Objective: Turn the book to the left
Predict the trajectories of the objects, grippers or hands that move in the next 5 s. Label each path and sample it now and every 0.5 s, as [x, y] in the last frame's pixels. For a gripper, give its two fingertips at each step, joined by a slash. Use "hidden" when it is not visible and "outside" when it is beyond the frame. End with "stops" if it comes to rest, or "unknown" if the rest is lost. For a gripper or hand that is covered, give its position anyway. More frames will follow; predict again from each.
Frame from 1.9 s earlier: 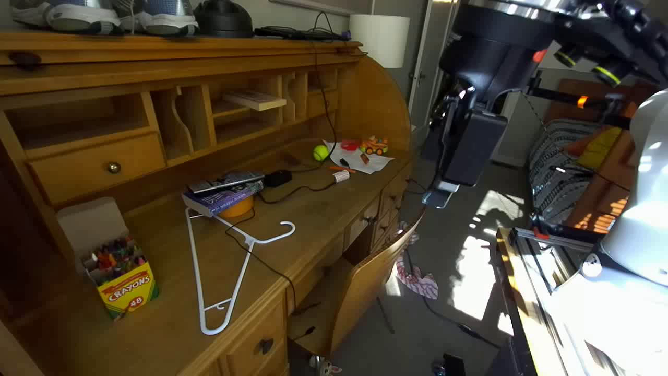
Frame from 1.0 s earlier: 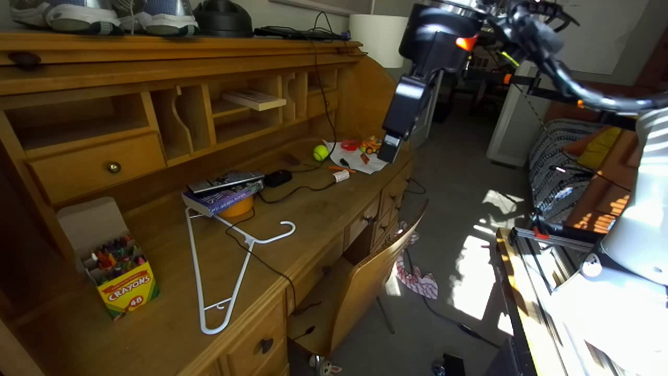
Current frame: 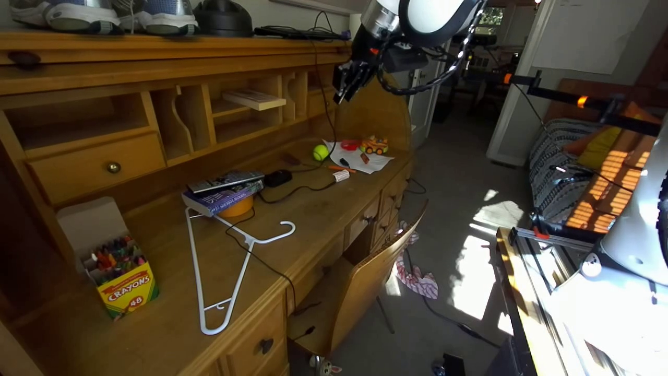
gripper: [347, 100]/[336, 103] [327, 90]/[326, 90] [321, 92]/[320, 92] [315, 92]/[315, 92] [302, 97]/[302, 97] [294, 99]/[294, 99] [289, 95]/[289, 95] [286, 96]/[286, 97] [283, 99]/[283, 99] [272, 103]/[272, 103] [265, 105]/[265, 105]

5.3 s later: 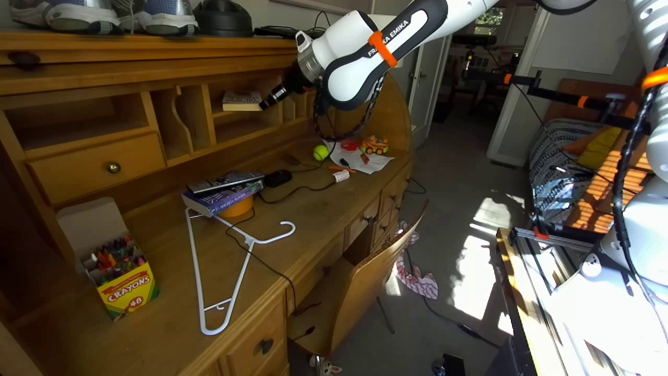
gripper: [262, 107]/[262, 107] [272, 99]/[272, 99] [298, 92]/[297, 92] [284, 101]/[284, 101] [278, 101]/[278, 101] [275, 102]/[275, 102] [273, 103]/[273, 103] [265, 105]/[264, 105] [252, 108]/[252, 108] [245, 106]/[245, 106] [262, 107]/[262, 108]

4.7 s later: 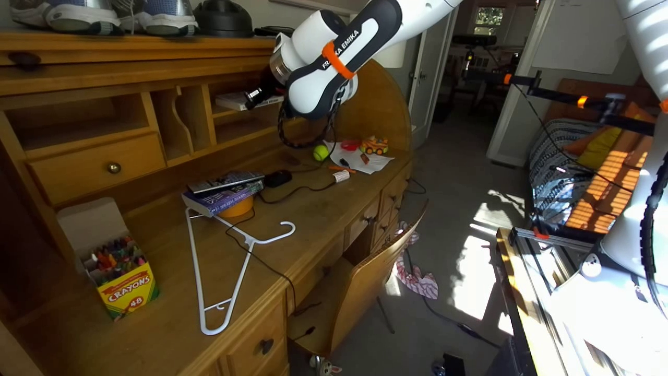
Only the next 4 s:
gripper: [248, 106]/[248, 106] [267, 106]/[266, 106] [263, 104]/[263, 104] [259, 97]/[259, 97] [259, 98]/[259, 98] [263, 97]/[262, 97] [291, 113]/[291, 113] [343, 117]/[330, 123] [369, 98]/[342, 105]

